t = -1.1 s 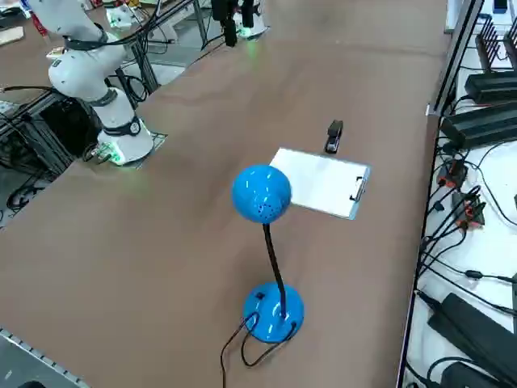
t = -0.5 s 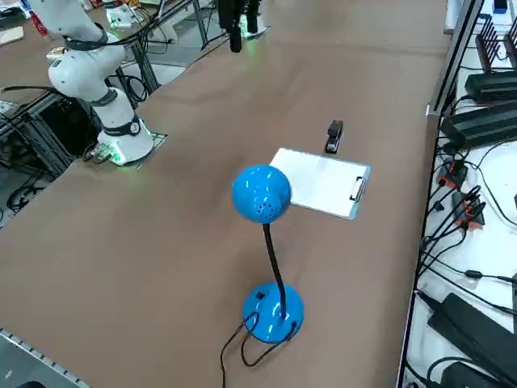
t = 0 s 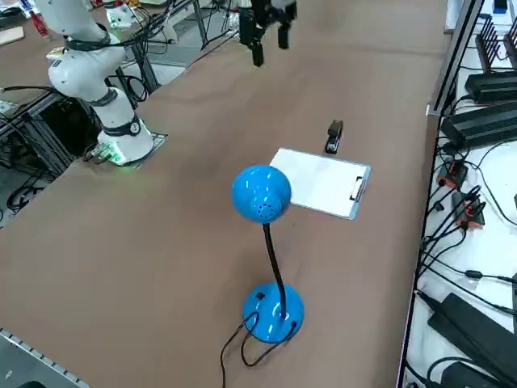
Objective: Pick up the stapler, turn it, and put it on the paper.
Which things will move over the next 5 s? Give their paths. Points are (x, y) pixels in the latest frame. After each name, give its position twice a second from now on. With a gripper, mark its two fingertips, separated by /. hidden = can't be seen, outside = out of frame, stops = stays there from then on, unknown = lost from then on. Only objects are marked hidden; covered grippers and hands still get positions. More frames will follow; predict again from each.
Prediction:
gripper: (259, 66)/(285, 49) (287, 77)/(318, 67) (308, 88)/(339, 87) (323, 102)/(351, 107) (329, 111)/(356, 116) (330, 119)/(357, 123) (329, 121)/(355, 125) (326, 125)/(352, 130) (325, 128)/(351, 132) (327, 131)/(348, 134) (333, 131)/(345, 132)

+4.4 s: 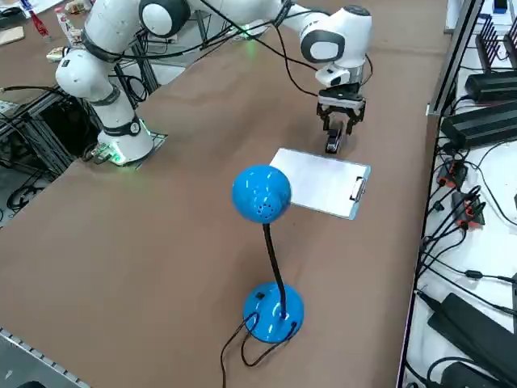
black stapler: (334, 137) (334, 129) (335, 121) (321, 136) (306, 151) (302, 160) (303, 166) (308, 168) stops
gripper: (326, 130)/(349, 134) (332, 132)/(344, 134) (331, 117)/(343, 117) (314, 114)/(324, 110) (306, 150)/(313, 143) (302, 165)/(307, 156) (308, 169)/(312, 159) (313, 172)/(316, 163) (314, 170)/(319, 157) (307, 143)/(315, 121) (286, 92)/(296, 70)

